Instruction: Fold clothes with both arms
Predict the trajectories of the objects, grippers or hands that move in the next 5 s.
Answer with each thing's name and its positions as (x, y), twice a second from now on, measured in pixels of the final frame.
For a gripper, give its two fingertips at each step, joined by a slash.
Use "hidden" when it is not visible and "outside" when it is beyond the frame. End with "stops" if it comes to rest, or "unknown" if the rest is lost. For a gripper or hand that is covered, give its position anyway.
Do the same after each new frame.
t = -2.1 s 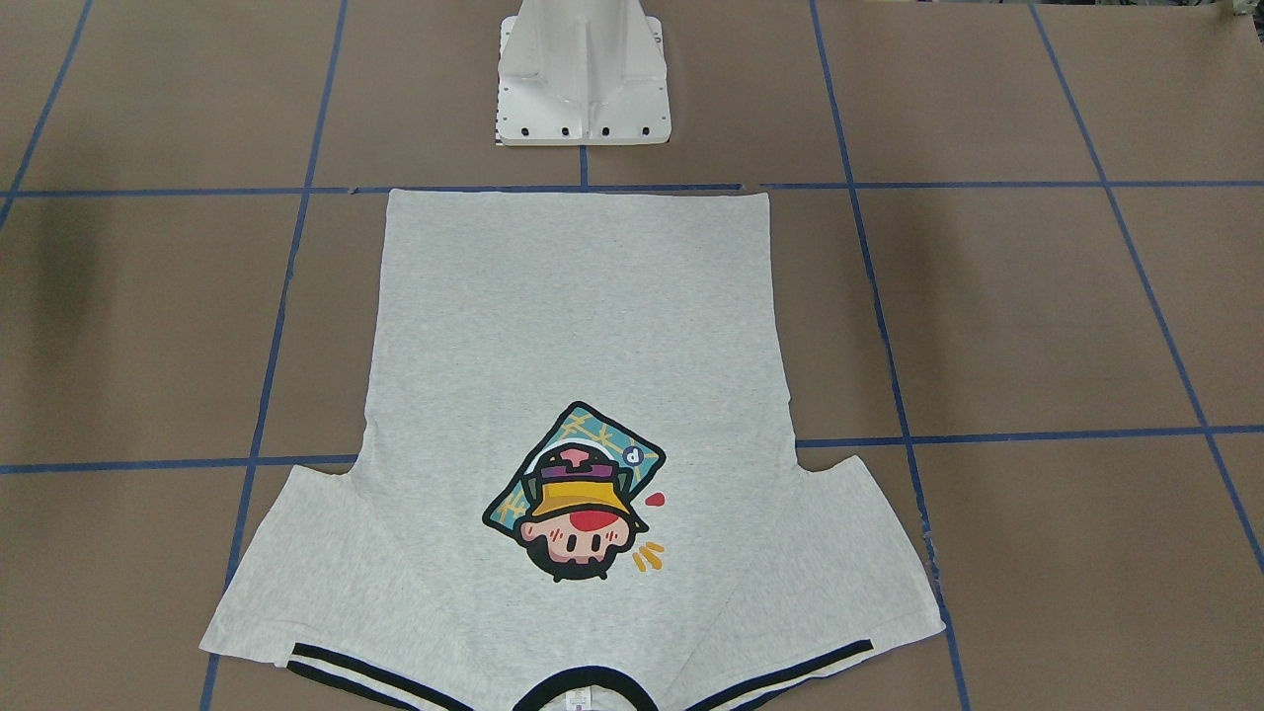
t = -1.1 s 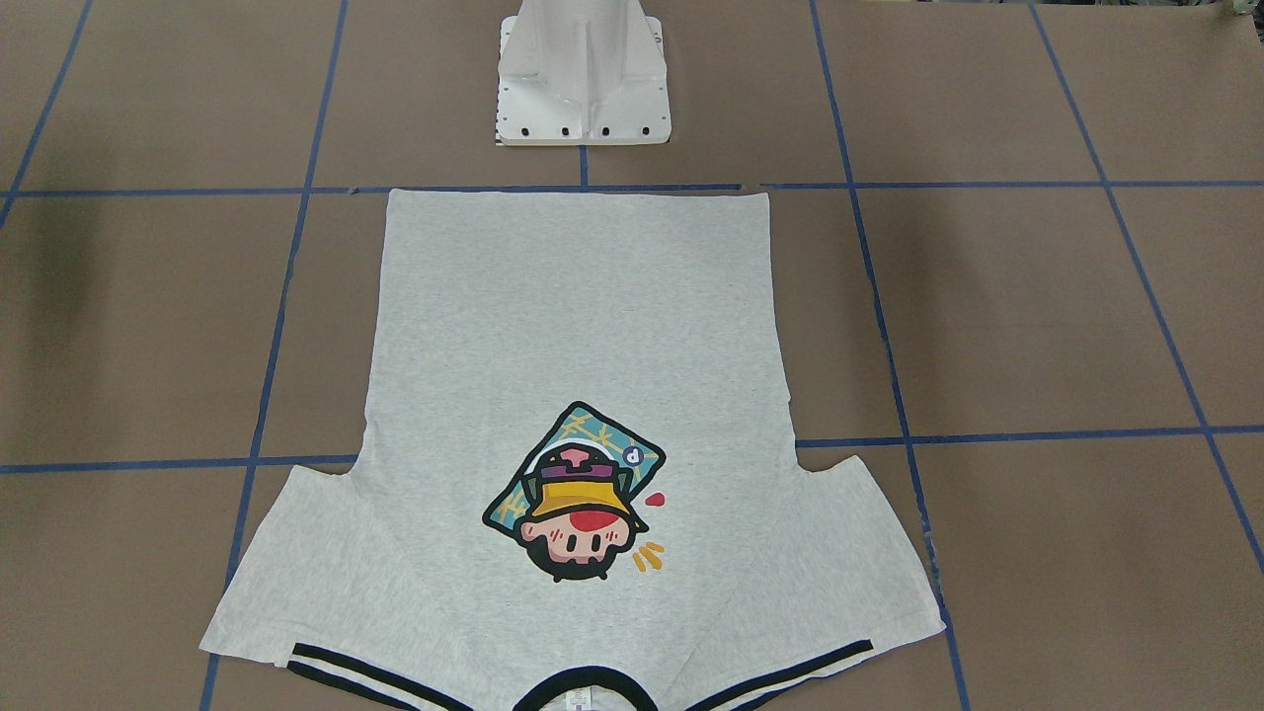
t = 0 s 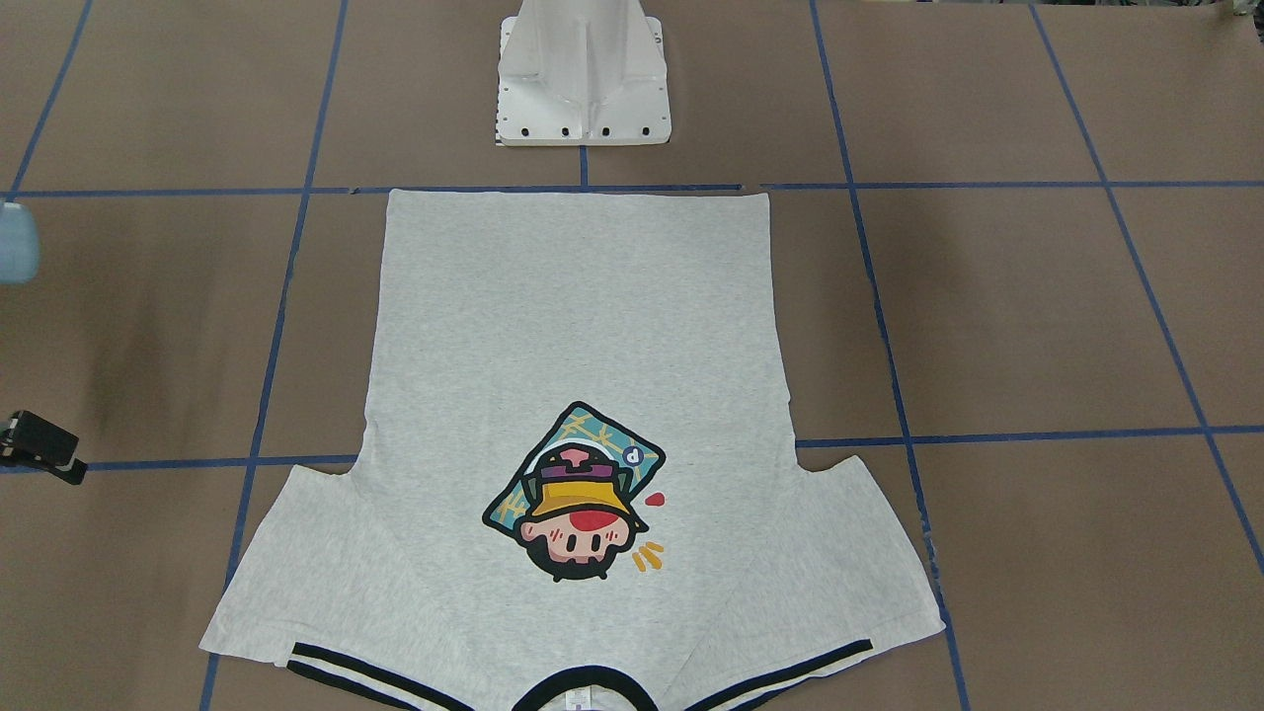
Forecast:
robot's left gripper: outside outside outside outside outside outside outside outside outside/(1237, 322) (1136, 405)/(1064, 390) (1050, 525)/(980, 522)
robot's right gripper: (79, 474)/outside (229, 580)/(155, 576) (253, 649)/(182, 637) (251, 653)/(188, 639) (220, 650)/(208, 647) (266, 642)/(265, 641) (404, 635)/(403, 634) (423, 656)/(415, 652) (459, 639)/(403, 621) (351, 554)/(284, 537) (208, 501)/(150, 484)

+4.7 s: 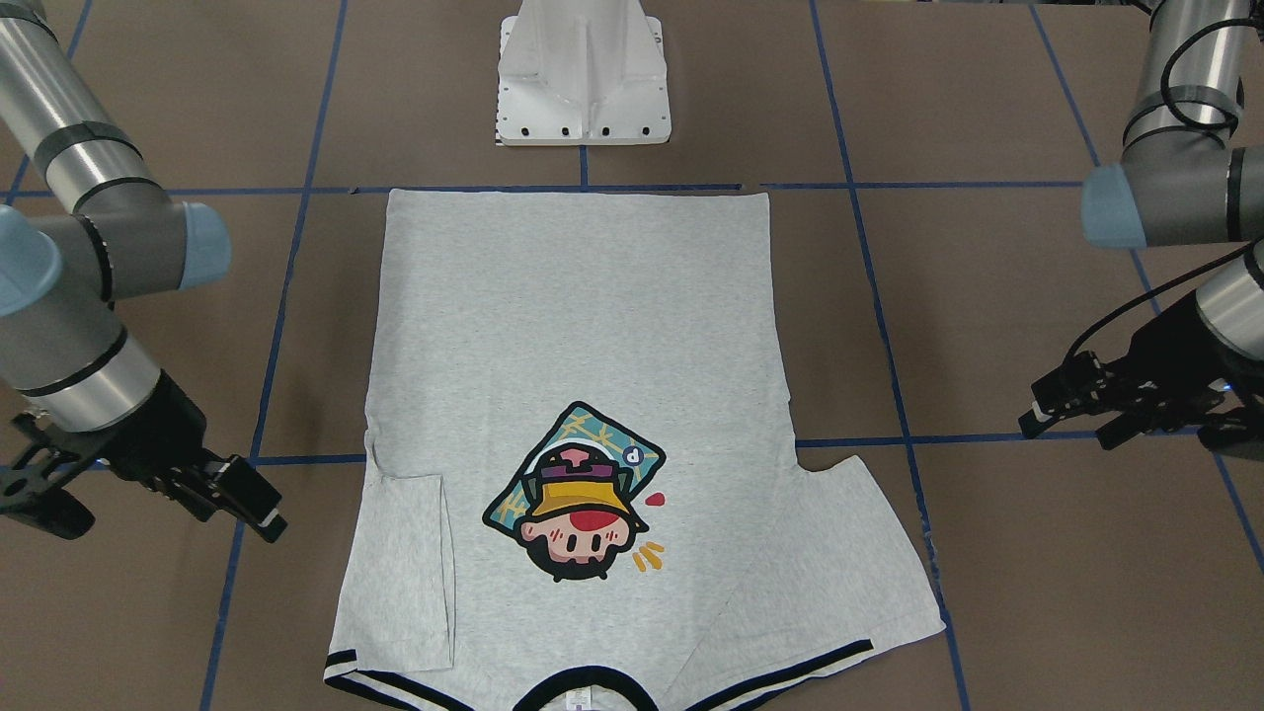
robot's left gripper: (1099, 443)/(1026, 431) (1028, 570)/(960, 571) (989, 610)/(927, 612) (953, 619)/(905, 620) (948, 625)/(920, 626) (942, 626)/(920, 627) (925, 626)/(924, 626) (895, 644)/(895, 644) (778, 622)/(778, 622) (772, 641)/(771, 641) (752, 639)/(741, 639)
robot's right gripper: (281, 534)/(218, 515) (186, 486)/(130, 471) (155, 484)/(102, 470) (141, 487)/(89, 474) (130, 491)/(79, 478) (125, 494)/(75, 480) (124, 497)/(74, 483) (118, 499)/(69, 484) (112, 501)/(63, 485) (92, 505)/(44, 489) (86, 502)/(39, 486)

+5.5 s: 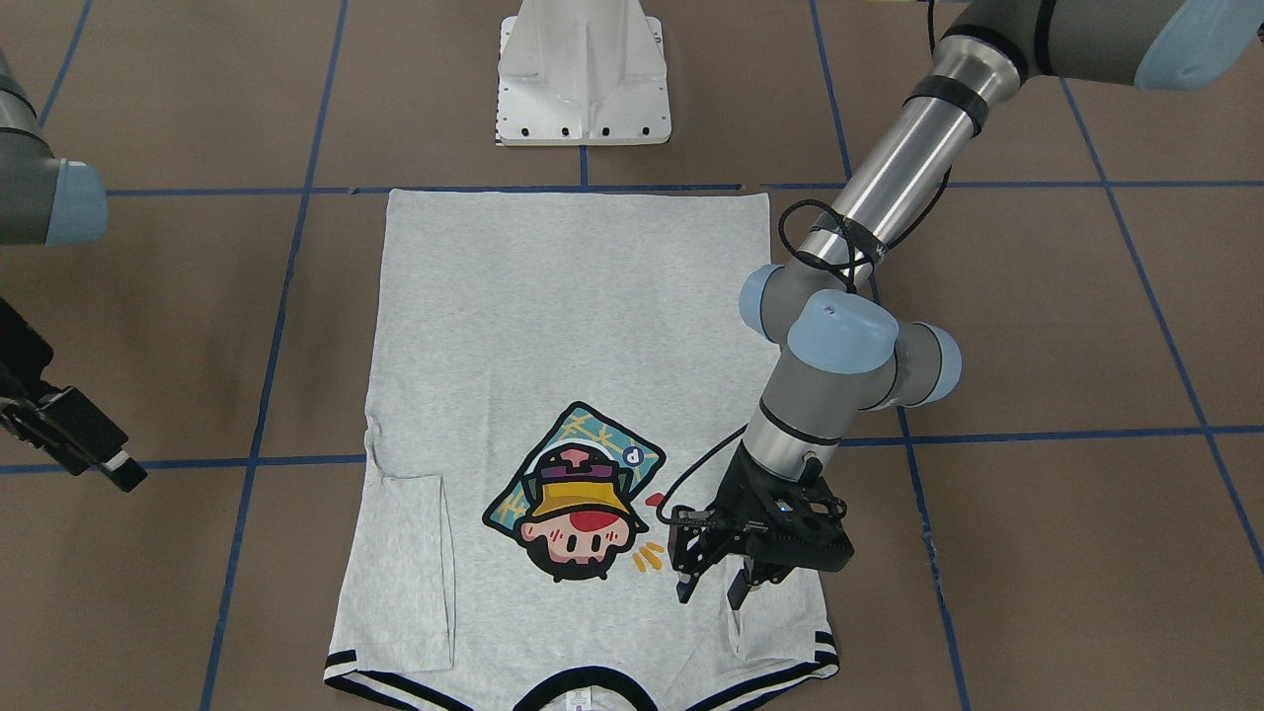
robot's left gripper: (728, 605)/(683, 598) (767, 464)/(717, 451) (828, 333)/(780, 317) (861, 278)/(812, 261) (866, 274)/(816, 257) (867, 273)/(817, 256) (867, 273)/(817, 255) (869, 273)/(819, 255) (871, 272)/(821, 255) (821, 244)/(774, 232) (794, 191)/(750, 188)
robot's right gripper: (135, 484)/(87, 469) (289, 369)/(234, 360) (393, 254)/(335, 244) (439, 200)/(390, 182) (431, 200)/(388, 181) (425, 205)/(385, 186) (421, 204)/(386, 186) (409, 205)/(383, 191) (400, 196)/(399, 196) (405, 178)/(405, 178) (400, 175)/(400, 175)

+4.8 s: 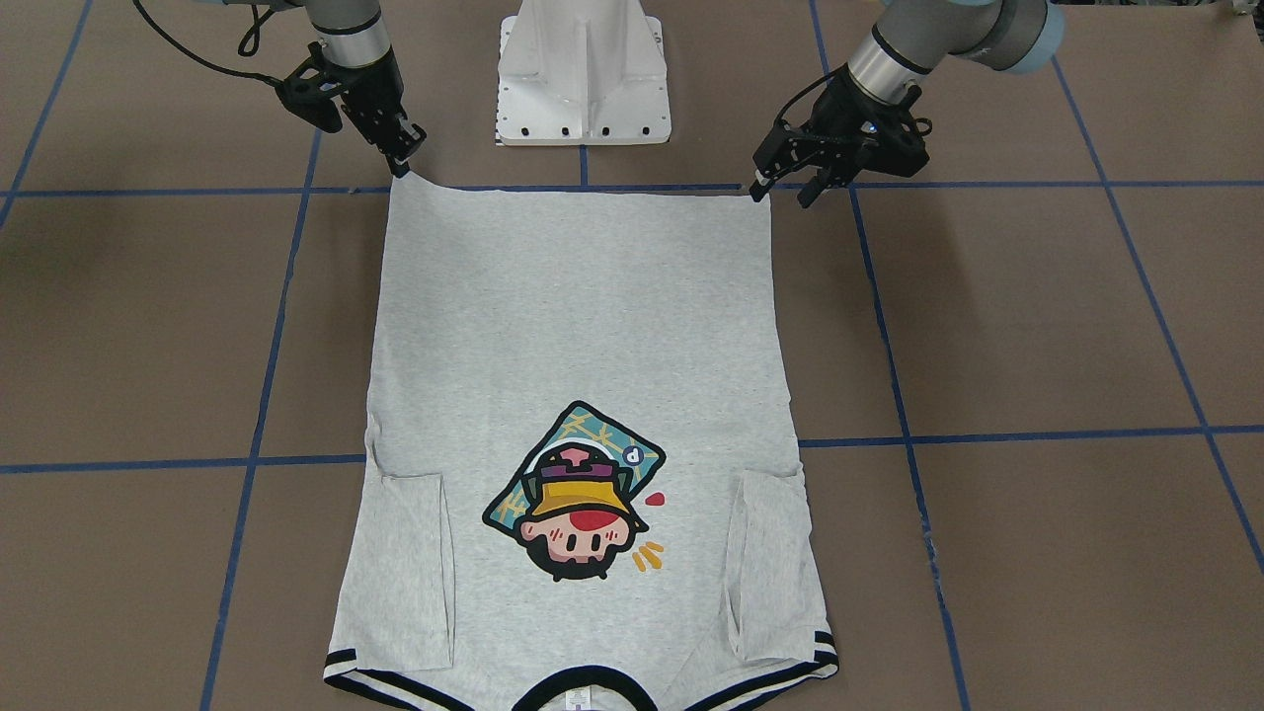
grey printed T-shirt: (581, 462) (581, 462) (581, 462) (581, 462) (581, 462) (581, 462) (578, 459) (576, 451) (573, 437) stops
robot's left gripper: (798, 205)/(753, 199) (777, 186)/(733, 190) (774, 195)/(734, 202) (775, 198)/(740, 206) (771, 198)/(742, 203) (768, 197)/(745, 202) (756, 190)/(755, 190) (736, 134)/(736, 134) (728, 72)/(727, 72) (725, 141)/(724, 140) (778, 313)/(777, 313)
robot's right gripper: (402, 175)/(401, 175) (396, 177)/(395, 177) (392, 180)/(392, 180) (392, 182)/(391, 182) (392, 182)/(392, 182) (392, 183)/(392, 182) (390, 184)/(389, 184) (373, 150)/(373, 150) (360, 105)/(359, 104) (383, 182)/(383, 182) (346, 333)/(346, 333)

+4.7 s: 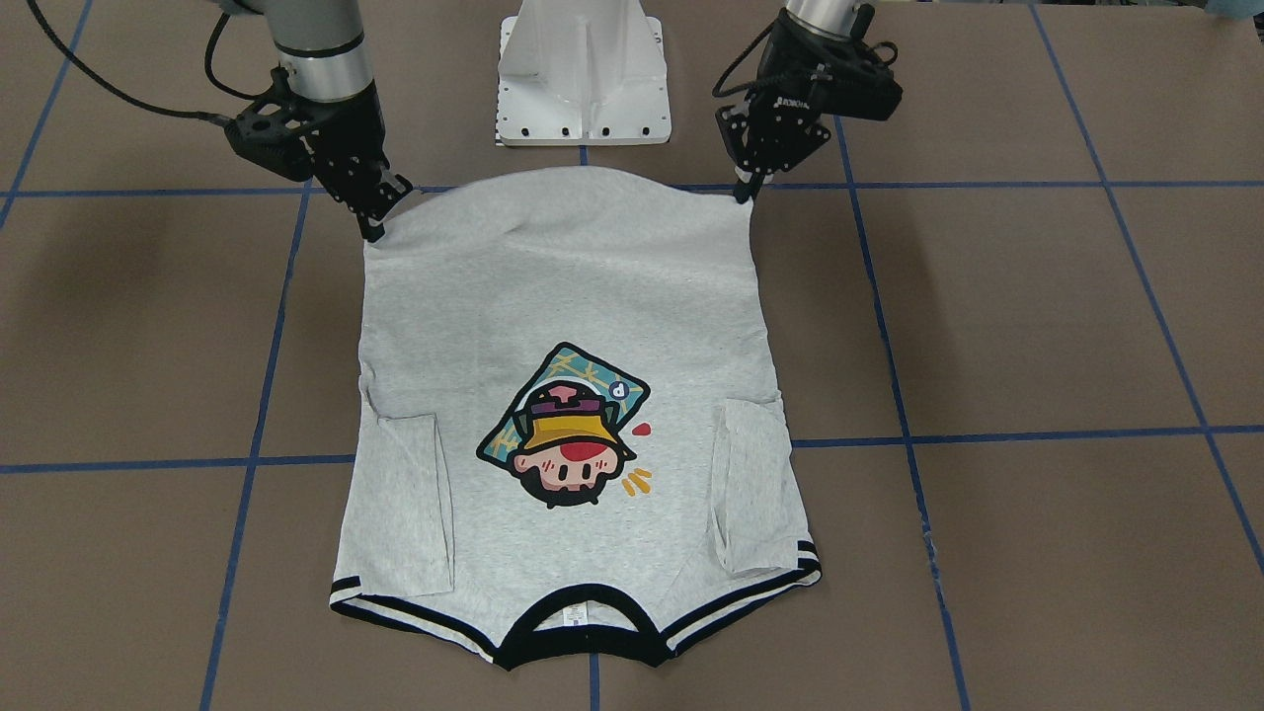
grey printed T-shirt: (569, 417) (571, 441) (573, 465) (575, 489) (574, 494) (573, 499) (573, 500) (573, 500) (573, 500) (566, 491) (557, 478)
robot's left gripper: (742, 205)/(741, 205) (790, 374)/(789, 374) (808, 483)/(807, 483) (831, 536)/(830, 536) (842, 542)/(818, 542) (880, 560)/(836, 559) (886, 565)/(841, 563) (886, 564)/(840, 561) (885, 557)/(840, 554) stops
robot's right gripper: (374, 241)/(373, 240) (340, 405)/(339, 405) (329, 546)/(329, 546) (321, 593)/(321, 592) (312, 597)/(310, 596) (306, 615)/(285, 605) (329, 515)/(296, 498) (371, 417)/(334, 394) (392, 395)/(356, 371) (378, 393)/(352, 375) (367, 381)/(366, 380)

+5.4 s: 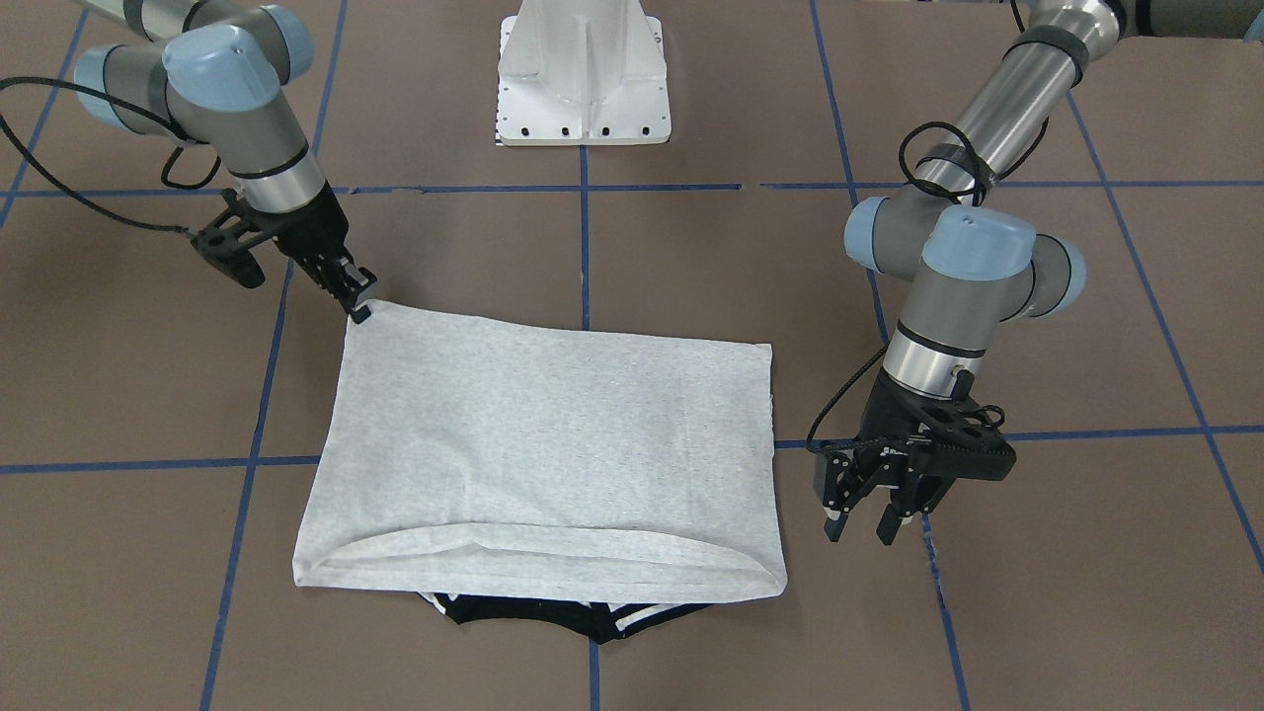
grey printed T-shirt: (549, 468) (530, 395) (511, 321) (496, 265) (496, 269) (496, 269) (496, 269) (497, 270) (500, 273) (525, 298) (579, 350)
robot's left gripper: (879, 541)/(831, 538) (858, 451)/(790, 434) (800, 329)/(742, 306) (747, 264)/(693, 243) (739, 262)/(686, 256) (740, 265)/(686, 269) (744, 281)/(694, 288) (731, 291)/(695, 297) (715, 295)/(713, 295) (742, 323)/(740, 323) (778, 445)/(776, 446)
robot's right gripper: (364, 317)/(363, 316) (409, 179)/(408, 179) (428, 85)/(427, 85) (437, 75)/(426, 69) (440, 136)/(395, 115) (421, 215)/(367, 190) (421, 227)/(367, 201) stops

